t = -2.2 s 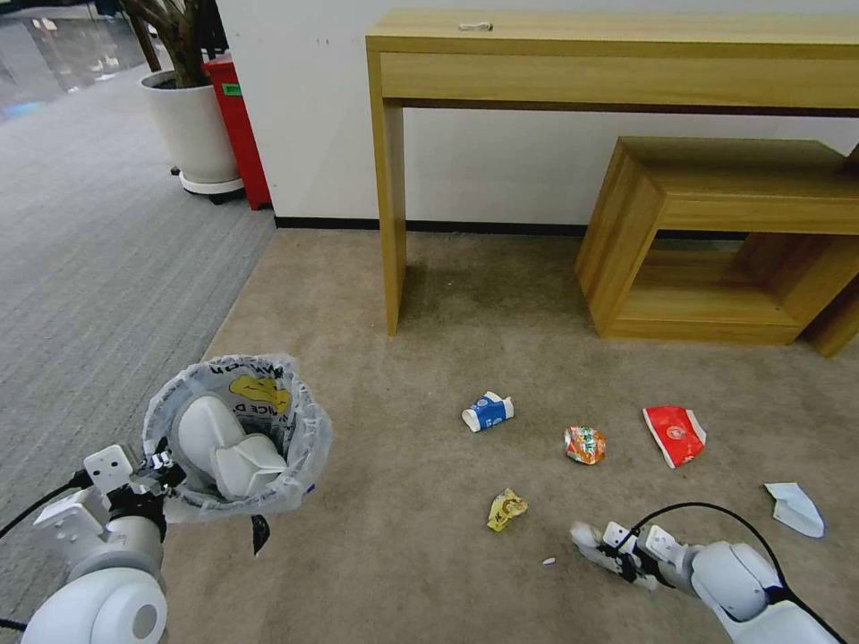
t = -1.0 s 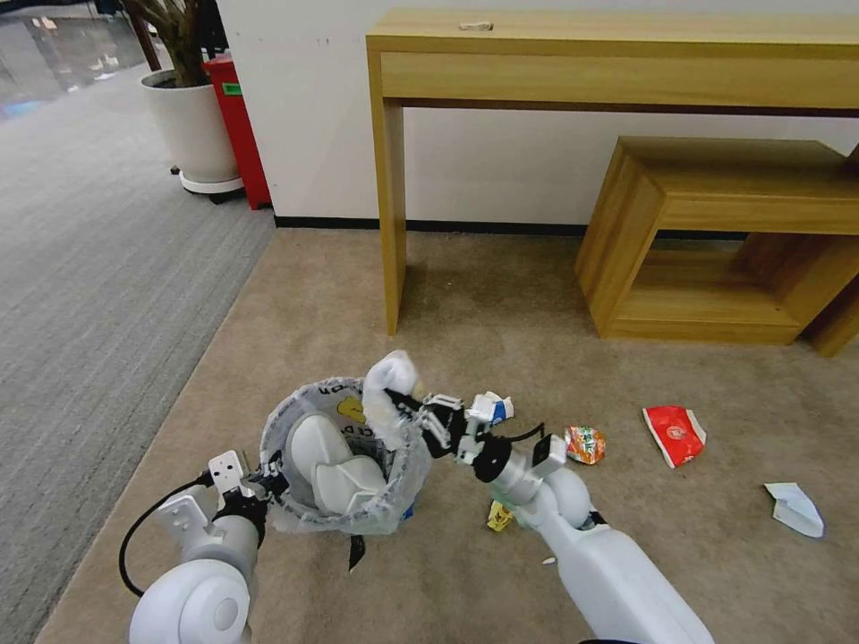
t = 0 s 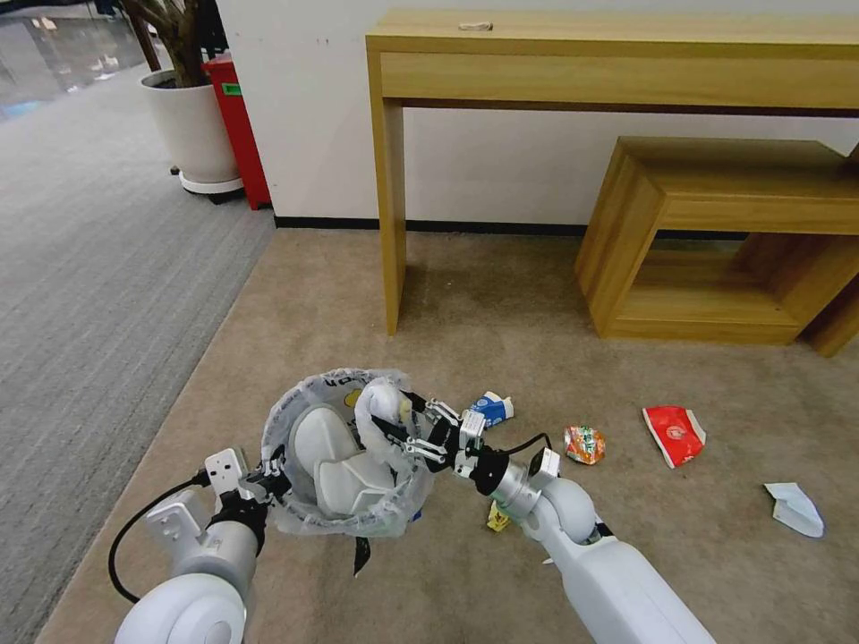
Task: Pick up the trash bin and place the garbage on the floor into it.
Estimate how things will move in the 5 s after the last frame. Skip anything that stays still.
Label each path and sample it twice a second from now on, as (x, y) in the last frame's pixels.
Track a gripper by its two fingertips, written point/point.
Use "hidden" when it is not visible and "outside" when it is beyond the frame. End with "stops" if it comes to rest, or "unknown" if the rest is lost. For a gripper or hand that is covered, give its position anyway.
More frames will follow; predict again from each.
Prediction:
trash bin with plastic liner: (348, 454) (346, 456) (306, 449) (242, 441) (219, 436) (230, 435) (234, 436) (238, 437) (244, 439) (248, 440) (275, 447)
crumpled white plastic bag: (384, 423) (368, 442) (324, 437) (260, 430) (237, 425) (247, 423) (251, 423) (254, 424) (260, 426) (264, 426) (290, 435)
crumpled yellow wrapper: (506, 510) (506, 510) (506, 510) (506, 510) (506, 510) (506, 510) (506, 510) (506, 510) (507, 510) (506, 507) (474, 422)
robot's left gripper: (282, 450)/(283, 450) (280, 451)/(281, 451) (243, 449)/(244, 449) (182, 439)/(183, 439) (141, 440)/(142, 439) (160, 440)/(161, 439) (157, 442)/(158, 441) (162, 442)/(163, 441) (172, 444)/(173, 443) (176, 443)/(177, 442) (193, 451)/(193, 451)
robot's right gripper: (393, 393)/(376, 421) (412, 387)/(382, 437) (515, 357)/(470, 383) (615, 344)/(559, 349) (658, 399)/(594, 397) (572, 458)/(520, 454) (548, 503)/(500, 495) (551, 511)/(504, 503) (535, 509)/(512, 506) (526, 505)/(526, 505) (499, 409)/(499, 409)

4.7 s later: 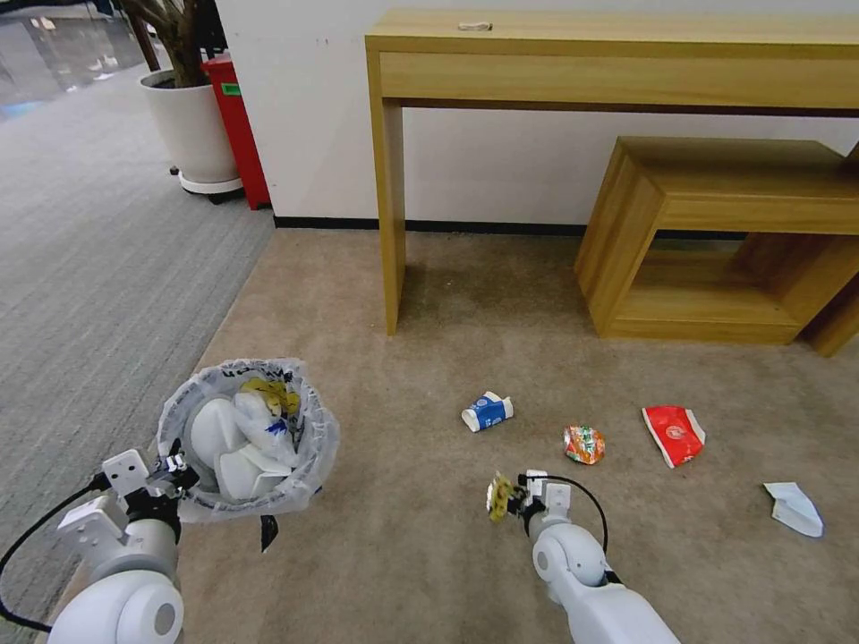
trash bin with plastic liner: (250, 441) (291, 451) (342, 459) (346, 456) (349, 455) (301, 441) (244, 437) (231, 427) (239, 422) (242, 426) (247, 431)
crumpled white plastic bag: (264, 428) (307, 440) (358, 451) (360, 447) (360, 443) (312, 429) (256, 423) (242, 412) (250, 405) (253, 409) (258, 415)
crumpled yellow wrapper: (501, 496) (456, 372) (388, 373) (379, 408) (381, 467) (335, 450) (281, 444) (268, 435) (275, 431) (277, 436) (281, 440)
crushed orange can: (584, 444) (584, 444) (584, 444) (584, 444) (584, 444) (584, 444) (584, 444) (584, 444) (587, 454) (601, 494) (611, 525)
blue and white paper cup: (487, 412) (487, 412) (487, 412) (487, 412) (487, 412) (487, 412) (487, 412) (487, 412) (489, 420) (495, 455) (498, 480)
robot's left gripper: (177, 444)/(178, 443) (216, 452)/(217, 452) (275, 456)/(276, 455) (282, 453)/(283, 453) (280, 451)/(281, 451) (234, 441)/(235, 441) (169, 442)/(170, 442) (153, 432)/(154, 432) (163, 420)/(164, 420) (169, 423)/(170, 423) (174, 430)/(175, 430)
robot's right gripper: (518, 491)/(518, 491) (476, 362)/(476, 362) (400, 355)/(400, 355) (381, 379)/(378, 381) (403, 378)/(378, 397) (540, 326)/(489, 334) (723, 372)/(652, 364) (741, 375)/(665, 365) (735, 376)/(661, 366) (722, 373)/(650, 363) (720, 372)/(648, 363)

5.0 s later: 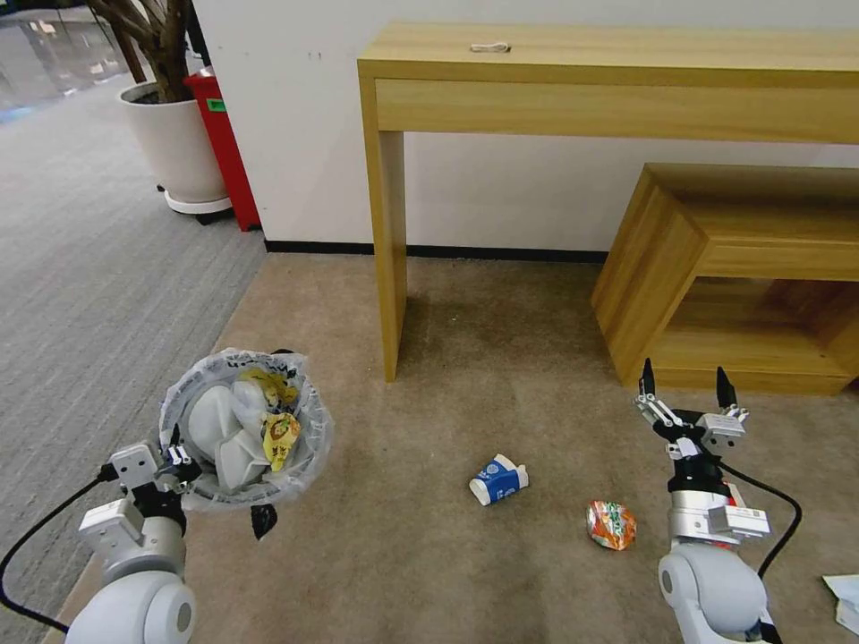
crushed orange can: (611, 525) (611, 525) (592, 514) (557, 496) (558, 498) (558, 498) (558, 498) (558, 498) (558, 498) hidden (548, 483)
blue and white paper cup: (498, 480) (498, 480) (481, 476) (448, 474) stops
robot's right gripper: (720, 372)/(648, 363) (718, 372)/(646, 364) (718, 373)/(646, 365) (718, 373)/(646, 365) (708, 370)/(636, 363) (625, 394)/(570, 391) (586, 459)/(537, 458) (558, 478)/(518, 479) (548, 481)/(522, 482) (544, 487)/(539, 487) (541, 475)/(537, 475)

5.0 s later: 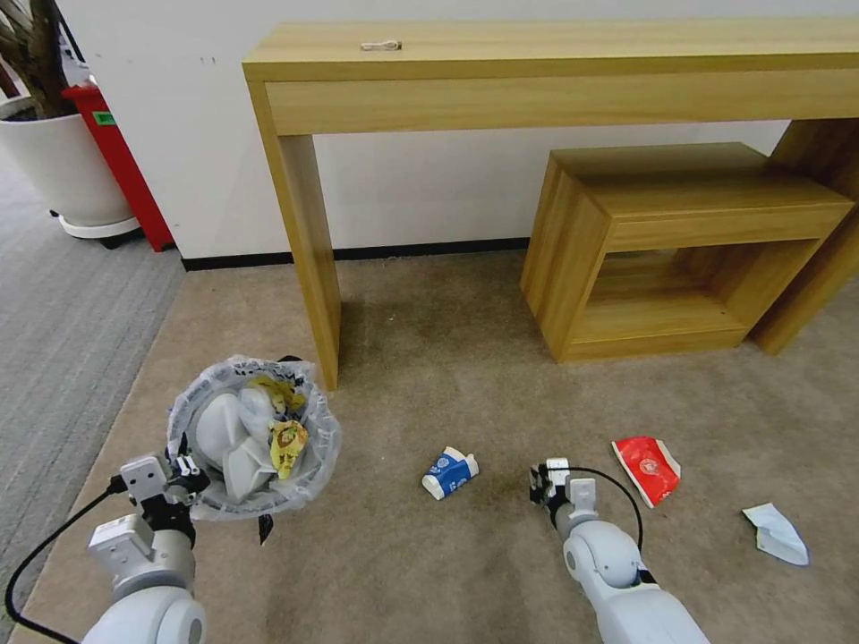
trash bin with plastic liner: (255, 439) (318, 452) (359, 461) (360, 459) (307, 443) (244, 431) (223, 430) (231, 432) (237, 434) stops
crumpled white plastic bag: (264, 421) (326, 435) (366, 443) (368, 441) (318, 426) (257, 414) (237, 413) (245, 413) (250, 414) stops
crumpled yellow wrapper: (287, 447) (348, 462) (388, 472) (389, 469) (340, 450) (281, 436) (263, 434) (270, 436) (276, 438) stops
crushed orange can: (548, 483) (452, 416) (388, 394) (373, 453) (323, 469) (264, 456) (246, 456) (255, 461) (260, 464) stops
robot's left gripper: (181, 437)/(182, 436) (255, 456)/(256, 456) (297, 456)/(297, 456) (303, 454)/(304, 454) (240, 438)/(241, 438) (168, 431)/(168, 430) (148, 435)/(148, 435) (159, 434)/(160, 434) (162, 439)/(163, 438) stops
robot's right gripper: (541, 475)/(537, 475) (447, 354)/(444, 356) (377, 414)/(375, 418) (383, 421)/(370, 438) (456, 378)/(419, 403) (611, 366)/(558, 364) (649, 367)/(594, 360) (611, 383)/(559, 374) (521, 432)/(477, 423) (481, 473)/(440, 457) (466, 469)/(436, 459)

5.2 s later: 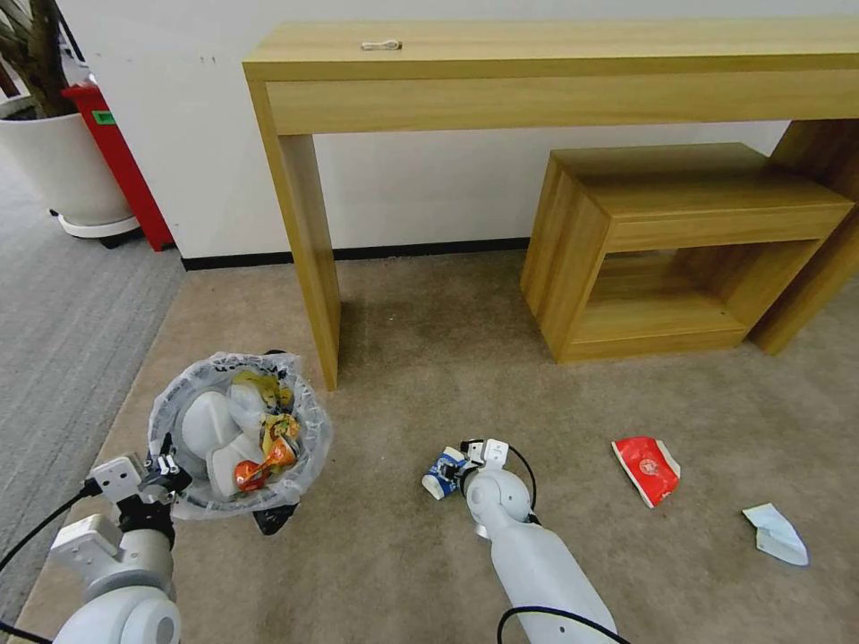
trash bin with plastic liner: (242, 436) (244, 437) (270, 448) (325, 464) (359, 466) (346, 455) (310, 440) (274, 425) (260, 419) stops
crumpled white plastic bag: (255, 416) (258, 417) (283, 429) (334, 446) (366, 450) (354, 437) (318, 421) (283, 404) (269, 398) stops
crumpled yellow wrapper: (279, 440) (282, 440) (307, 452) (355, 470) (387, 474) (377, 462) (344, 444) (310, 426) (297, 419) stops
crushed orange can: (264, 466) (267, 467) (291, 479) (341, 496) (374, 500) (364, 487) (330, 471) (295, 455) (281, 450) stops
blue and white paper cup: (450, 474) (451, 478) (464, 420) (418, 371) (375, 403) (350, 419) (307, 422) (264, 425) (247, 427) stops
robot's left gripper: (168, 439)/(169, 438) (172, 439)/(173, 438) (199, 450)/(200, 449) (272, 462)/(272, 462) (295, 463)/(295, 463) (299, 457)/(300, 457) (236, 441)/(237, 441) (193, 425)/(194, 425) (185, 423)/(186, 422) (191, 425)/(192, 425) (193, 424)/(194, 423)
robot's right gripper: (469, 472)/(443, 464) (469, 469)/(456, 465) (474, 411)/(474, 411) (421, 343)/(421, 343) (380, 395)/(380, 395) (393, 392)/(374, 411) (552, 315)/(499, 329) (735, 347)/(664, 343) (770, 352)/(693, 345) stops

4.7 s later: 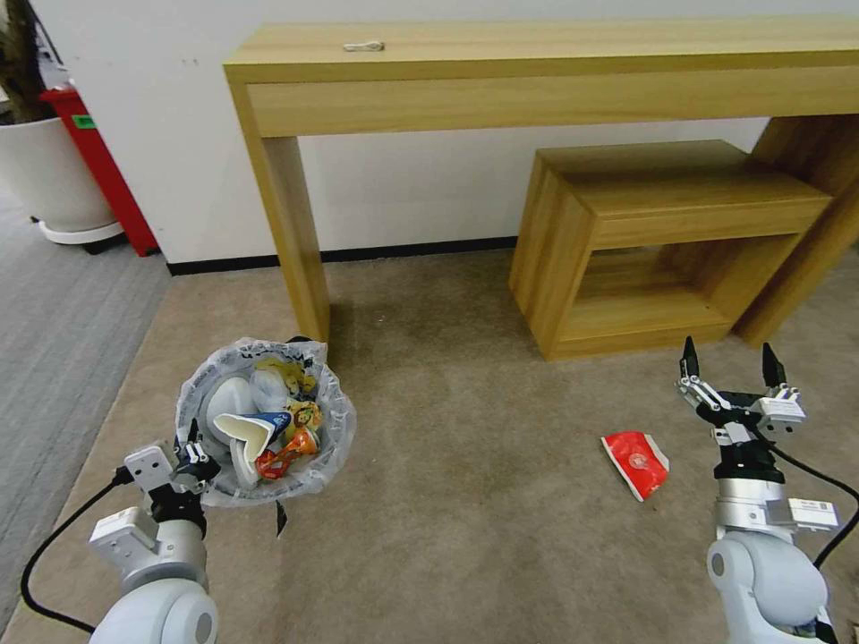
trash bin with plastic liner: (266, 423) (262, 423) (256, 420) (251, 417) (251, 417) (253, 417) (254, 418) (255, 421) (251, 423) stops
crumpled yellow wrapper: (303, 423) (299, 423) (295, 419) (291, 416) (291, 416) (294, 416) (294, 418) (295, 421) (291, 422) stops
crushed orange can: (287, 454) (282, 455) (277, 451) (272, 448) (272, 448) (275, 447) (276, 449) (278, 452) (273, 454) stops
blue and white paper cup: (254, 431) (250, 431) (244, 428) (239, 425) (239, 425) (241, 424) (243, 426) (243, 429) (239, 431) stops
robot's left gripper: (194, 424)/(195, 424) (189, 425)/(190, 424) (178, 421)/(179, 421) (175, 418)/(176, 418) (177, 419)/(178, 419) (180, 418)/(181, 418) (180, 420)/(181, 420) (181, 423)/(182, 422) (178, 424)/(179, 423) stops
robot's right gripper: (767, 348)/(690, 341) (771, 348)/(693, 341) (774, 348)/(695, 340) (774, 349)/(694, 340) (776, 348)/(698, 337) (768, 350)/(692, 340) (768, 349)/(691, 340) (755, 350)/(680, 343) (683, 402)/(622, 403) (665, 472)/(610, 481) (641, 506)/(597, 524)

